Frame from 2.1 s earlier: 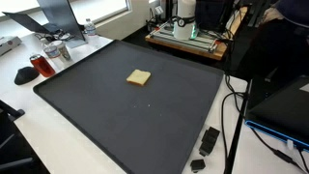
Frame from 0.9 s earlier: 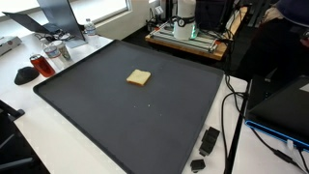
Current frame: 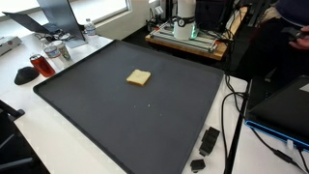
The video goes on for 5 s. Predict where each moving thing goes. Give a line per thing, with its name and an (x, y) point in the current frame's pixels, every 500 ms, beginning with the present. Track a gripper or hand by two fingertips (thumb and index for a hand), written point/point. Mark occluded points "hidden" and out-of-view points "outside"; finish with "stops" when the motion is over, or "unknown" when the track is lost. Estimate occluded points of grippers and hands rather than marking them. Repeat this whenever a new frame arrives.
human hand: (301, 29)/(296, 40) (239, 3)/(229, 9) outside outside outside outside outside outside outside outside outside
gripper: outside outside outside outside outside outside outside outside outside outside (148, 11)/(153, 11)

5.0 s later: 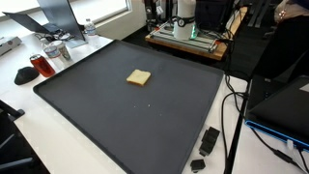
gripper: (148, 11)/(153, 11) (147, 31)/(151, 32) (147, 31)/(151, 31) (147, 31)/(151, 31) (147, 31)/(151, 31) (144, 35)/(147, 36) (122, 52)/(123, 53) (114, 55)/(115, 57) (124, 57)/(125, 60) (125, 59)/(126, 61) (132, 62)/(133, 64)

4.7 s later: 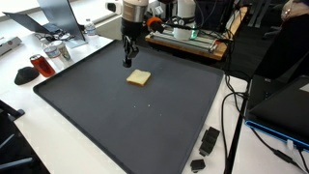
gripper: (127, 60)/(128, 62) (136, 63)/(138, 66) (146, 66)/(148, 69) (150, 63)/(153, 67) (147, 55)/(150, 58) (147, 51)/(150, 53) (140, 50)/(143, 51) (132, 48)/(134, 49) (127, 48)/(128, 49) (128, 47)/(129, 48) (123, 52)/(123, 52)

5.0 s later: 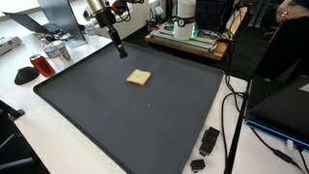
gripper: (123, 52)/(123, 52) (117, 65)/(117, 65) (114, 72)/(114, 72) (118, 76)/(118, 77) (123, 78)/(124, 79) (124, 81)/(126, 82) (124, 75)/(126, 77) (124, 66)/(126, 67) (131, 65)/(133, 66) (134, 66)/(136, 68) (134, 71)/(136, 73)

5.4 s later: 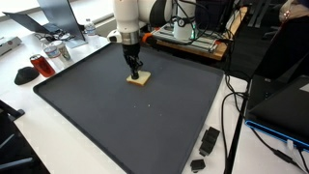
gripper: (134, 73)/(136, 75) (133, 75)/(135, 77) (133, 75)/(135, 77) (133, 75)/(135, 77) (133, 75)/(135, 77) (133, 75)/(135, 77) (131, 73)/(133, 75) (131, 68)/(133, 70) (129, 66)/(131, 68) (126, 67)/(128, 69) (129, 70)/(131, 73)

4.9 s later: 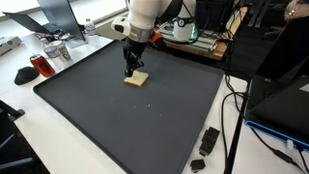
gripper: (128, 69)/(130, 72) (130, 72)/(132, 75) (129, 70)/(131, 74) (134, 68)/(136, 72) (134, 67)/(135, 72) (134, 68)/(136, 72) (132, 68)/(134, 72) (123, 65)/(124, 69) (119, 64)/(121, 68) (120, 64)/(122, 67) (121, 63)/(122, 65)

